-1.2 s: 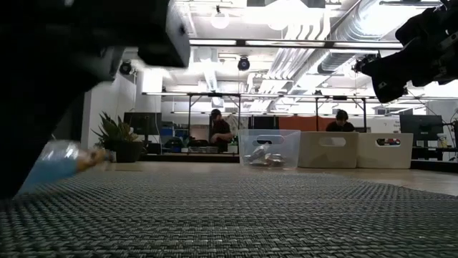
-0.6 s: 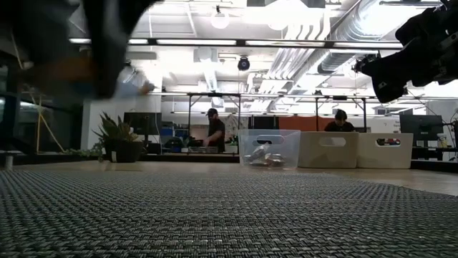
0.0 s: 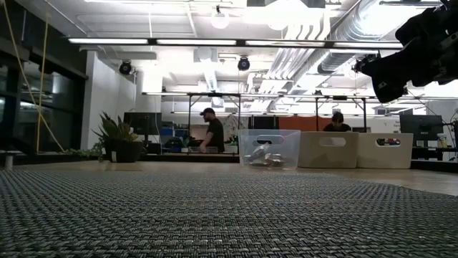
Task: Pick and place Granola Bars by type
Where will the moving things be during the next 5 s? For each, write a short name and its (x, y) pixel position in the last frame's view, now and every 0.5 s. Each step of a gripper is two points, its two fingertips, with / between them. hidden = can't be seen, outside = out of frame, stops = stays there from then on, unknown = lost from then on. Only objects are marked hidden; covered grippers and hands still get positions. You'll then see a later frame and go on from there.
wrapped granola bar: hidden hidden (290, 6) (276, 35) (258, 70) (263, 106) (266, 127) (266, 136) (266, 145) (266, 152) (266, 152)
robot's left gripper: outside outside (306, 12)/(315, 2) (284, 45)/(290, 37) (257, 76)/(265, 71) (260, 116)/(269, 112) (261, 136)/(270, 132) (264, 135)/(276, 130) (277, 109)/(292, 98) (288, 19)/(292, 13) outside

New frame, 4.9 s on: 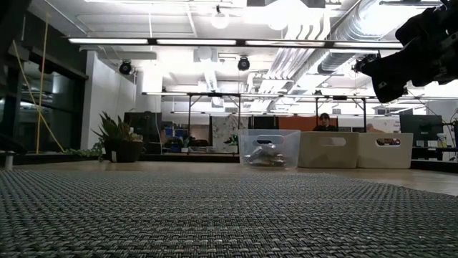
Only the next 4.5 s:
robot's left gripper: outside outside outside outside outside (110, 14)/(110, 14) (110, 54)/(110, 54) (112, 72)/(112, 72) (112, 83)/(112, 83) (112, 83)/(112, 83)

